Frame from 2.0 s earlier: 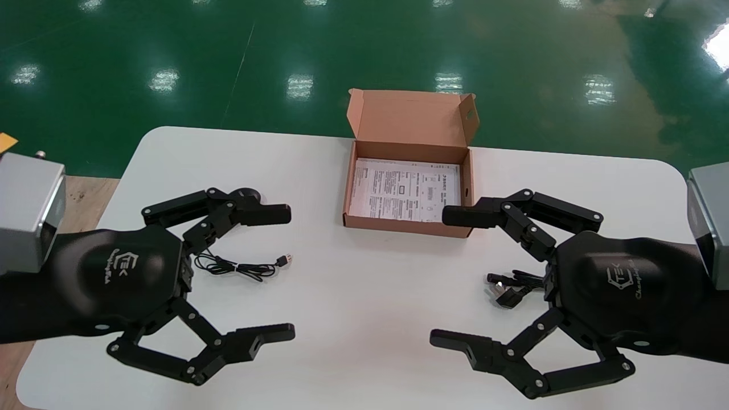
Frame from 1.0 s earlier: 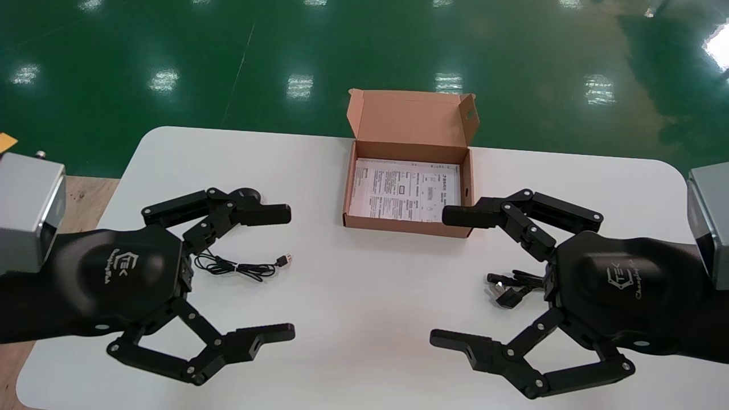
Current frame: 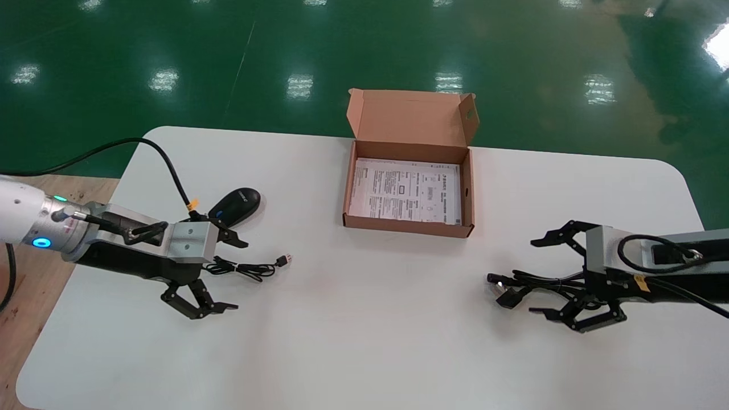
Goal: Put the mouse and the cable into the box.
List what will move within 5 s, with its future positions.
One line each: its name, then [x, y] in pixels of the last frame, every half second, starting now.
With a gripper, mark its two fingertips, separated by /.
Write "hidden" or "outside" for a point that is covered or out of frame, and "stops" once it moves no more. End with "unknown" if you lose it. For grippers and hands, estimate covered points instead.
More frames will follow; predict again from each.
black wired mouse: [235, 208] [235, 208] [235, 208] [235, 208] [235, 208] [235, 208] [228, 131] hidden hidden [219, 28] [324, 97]
bundled black power cable: [547, 290] [547, 290] [547, 290] [547, 290] [547, 289] [546, 284] [486, 163] [431, 128] [418, 150] [406, 173] [404, 179]
robot's left gripper: [235, 303]/[245, 255] [226, 297]/[237, 253] [224, 292]/[235, 249] [227, 290]/[236, 252] [232, 282]/[237, 260] [237, 251]/[238, 244] [235, 53]/[234, 48] outside outside outside [333, 17]/[333, 11]
robot's right gripper: [535, 295]/[537, 244] [557, 292]/[560, 246] [558, 302]/[560, 257] [556, 297]/[558, 260] [552, 288]/[553, 268] [548, 258]/[549, 251] [486, 159]/[486, 154] [436, 132]/[436, 127] [414, 154]/[414, 150] [408, 160]/[408, 154] [483, 93]/[489, 74]

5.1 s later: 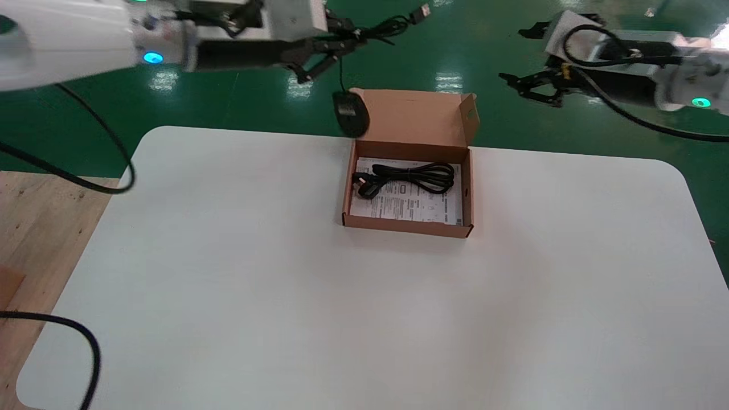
black wired mouse: [351, 114] [366, 159] stops
robot's left gripper: [353, 39]/[353, 34] [408, 121]/[407, 117] [413, 178]/[412, 174] [411, 183]/[411, 178] [414, 189]/[411, 175] [418, 213]/[407, 181] [403, 225]/[384, 179] [363, 243]/[345, 184] [298, 307]/[293, 220] [273, 344]/[274, 243] [279, 334]/[279, 237]
robot's right gripper: [510, 84]/[520, 61] [617, 115]/[642, 71] [691, 125]/[725, 70] outside [723, 142]/outside [654, 134]/[689, 80] [575, 145]/[606, 91] [508, 186]/[532, 126] [457, 281]/[468, 199] [447, 332]/[452, 234] [449, 318]/[456, 225]

